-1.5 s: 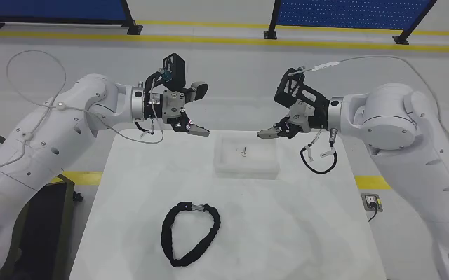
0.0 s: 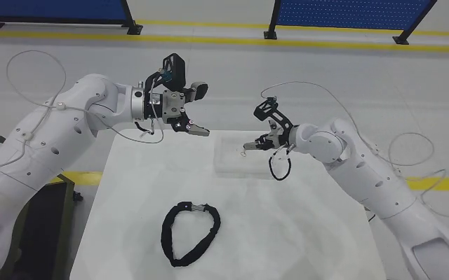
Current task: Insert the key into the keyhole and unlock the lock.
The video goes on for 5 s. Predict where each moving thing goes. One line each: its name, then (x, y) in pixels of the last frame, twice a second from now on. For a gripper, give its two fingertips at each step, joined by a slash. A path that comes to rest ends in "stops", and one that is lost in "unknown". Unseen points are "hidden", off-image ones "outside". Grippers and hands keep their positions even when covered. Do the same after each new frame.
small silver key: (244, 151) (244, 151) (244, 151) hidden hidden hidden hidden hidden hidden (237, 144) (243, 145)
robot's right gripper: (243, 148)/(268, 127) (232, 150)/(262, 145) (232, 150)/(262, 145) (231, 151)/(262, 145) (223, 158)/(254, 148) (231, 155)/(247, 150) (235, 154)/(243, 152) (242, 151)/(243, 151) (241, 145)/(241, 145) (233, 146)/(233, 146) (238, 148)/(238, 148)

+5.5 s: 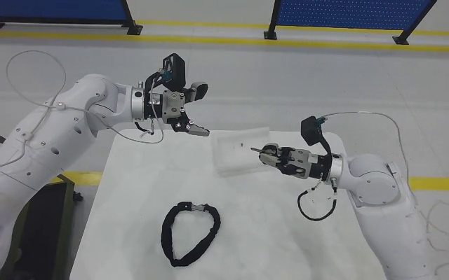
robot's left gripper: (206, 87)/(210, 134) (206, 87)/(210, 134) (204, 98)/(208, 143) (189, 134)/(194, 172) (193, 165)/(194, 203) (193, 168)/(193, 206) (196, 176)/(194, 216) (191, 186)/(186, 229) (199, 185)/(193, 226) (203, 197)/(201, 210) (207, 198)/(207, 198)

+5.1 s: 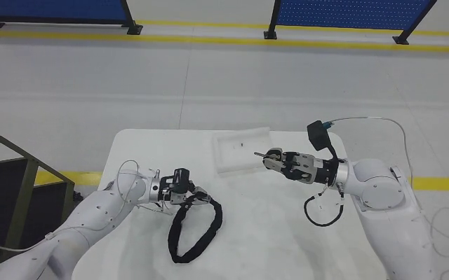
small silver key: (265, 155) (258, 174) (255, 190) (254, 190) (253, 198) (254, 200) (255, 198) (252, 195) (246, 193) stops
black chain lock: (194, 227) (209, 210) (213, 200) (212, 201) (222, 197) (229, 195) (233, 200) (236, 204) (236, 203) stops
robot's left gripper: (209, 194)/(209, 195) (217, 188)/(217, 189) (211, 180)/(210, 181) (211, 178)/(211, 179) (228, 179)/(228, 180) (235, 176)/(235, 177) (241, 186)/(241, 187) (242, 184)/(242, 185) stops
robot's right gripper: (262, 161)/(262, 160) (250, 183)/(250, 182) (254, 192)/(254, 191) (252, 194)/(252, 193) (248, 201)/(248, 200) (250, 206)/(250, 205) (251, 206)/(252, 205) (249, 199)/(250, 199) (241, 200)/(242, 199) (243, 196)/(244, 196) (244, 197)/(245, 196)

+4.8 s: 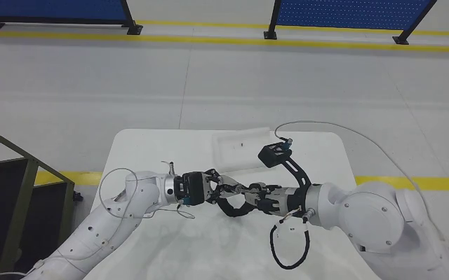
small silver key: (250, 190) (248, 192) (249, 192) (250, 192) (249, 193) (248, 193) (248, 193) (247, 194) (247, 194) (242, 221) (245, 241)
robot's right gripper: (245, 196)/(245, 196) (244, 199)/(244, 198) (244, 198)/(245, 198) (245, 198)/(246, 197) (244, 200)/(245, 199) (243, 201)/(244, 201) (242, 200)/(243, 200) (243, 199)/(244, 199) (241, 202)/(241, 202) (234, 205)/(245, 200) (235, 200)/(250, 194)

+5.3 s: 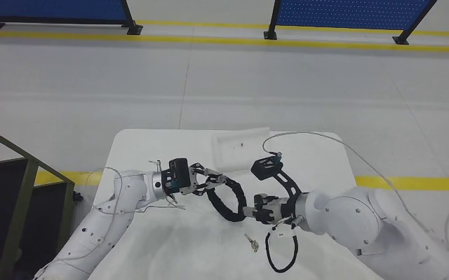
small silver key: (252, 243) (252, 243) (252, 243) (252, 243) (250, 241) (250, 223) (251, 188) (250, 162) (250, 160) (247, 146) (243, 136)
black chain lock: (227, 198) (215, 203) (204, 207) (202, 208) (202, 208) (202, 208) (202, 208) (202, 208) (202, 208) (182, 199) (173, 194)
robot's left gripper: (223, 172)/(224, 173) (203, 176)/(203, 176) (202, 185)/(202, 186) (202, 185)/(202, 186) (202, 185)/(202, 186) (202, 185)/(202, 186) (202, 185)/(202, 186) (202, 185)/(202, 186) (202, 185)/(202, 186) (183, 177)/(183, 178) (168, 173)/(168, 174)
robot's right gripper: (240, 212)/(254, 205) (254, 241)/(267, 238) (247, 249)/(263, 247) (243, 246)/(259, 246) (252, 246)/(253, 246) (249, 230)/(249, 230) (252, 181)/(252, 181) (246, 156)/(247, 156) (247, 156)/(247, 156) (249, 143)/(250, 143) (242, 131)/(242, 131)

